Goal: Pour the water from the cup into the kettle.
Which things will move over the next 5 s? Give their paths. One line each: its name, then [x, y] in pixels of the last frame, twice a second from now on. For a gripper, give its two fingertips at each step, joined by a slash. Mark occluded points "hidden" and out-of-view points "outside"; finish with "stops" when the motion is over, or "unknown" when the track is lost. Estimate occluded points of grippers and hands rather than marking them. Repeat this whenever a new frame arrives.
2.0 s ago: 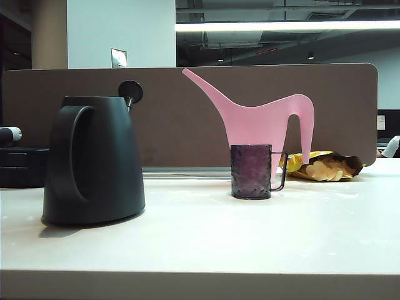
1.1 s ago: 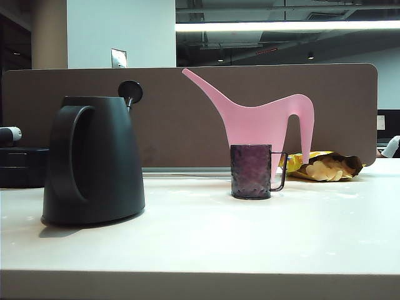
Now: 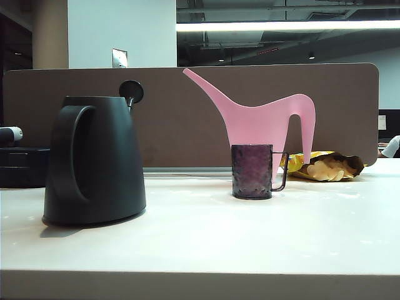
dark textured translucent cup: [256, 172] [256, 172] [256, 172] [256, 172] [256, 172] [256, 172] [256, 172] [253, 171] [254, 171] [262, 161] [264, 138]
robot's right gripper: outside outside [344, 36]/[373, 49] [307, 91]/[345, 107] [295, 142]/[333, 154] [282, 157]/[318, 168] [275, 167]/[310, 177] [270, 173]/[302, 182] [273, 176]/[289, 181] [280, 175]/[281, 176] [280, 157]/[281, 157]

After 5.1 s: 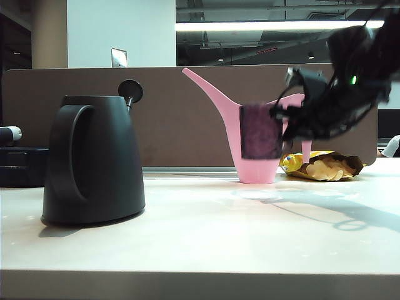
dark textured translucent cup: [265, 132] [241, 65] [202, 46] [171, 43] [152, 58] [141, 53] [129, 56] [123, 62] [122, 61] [116, 61] [110, 62]
robot's right gripper: [281, 140]/[282, 140] [257, 69]/[258, 69] [225, 22]/[226, 22] [180, 39]/[180, 38] [158, 38]/[159, 37] [137, 29]/[138, 28] [131, 32]/[131, 31] [118, 40]/[118, 38] [116, 38]/[115, 36] [109, 35]/[108, 34] [100, 37]/[100, 35]

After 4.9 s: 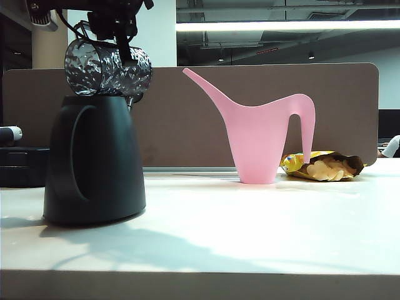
dark textured translucent cup: [109, 62] [113, 63] [120, 62] [119, 54] hidden hidden [298, 58] [289, 134] [289, 171] [287, 175] [285, 175]
robot's right gripper: [99, 37]/[98, 35] [102, 37]/[101, 36] [109, 39]/[109, 37] [115, 24]/[115, 22] outside outside [333, 69]/[335, 70] [313, 155]/[314, 156] [314, 176]/[316, 176] [308, 181]/[322, 184] [306, 166]/[320, 169]

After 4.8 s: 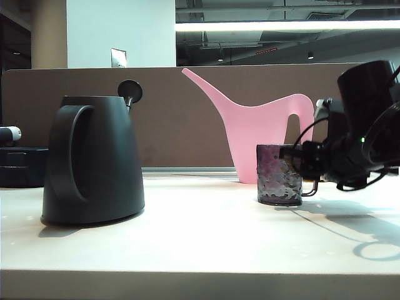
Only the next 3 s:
robot's right gripper: [305, 175]/[320, 178] [311, 171]/[327, 174] [328, 135]/[344, 137] [388, 84]/[389, 84] outside outside outside

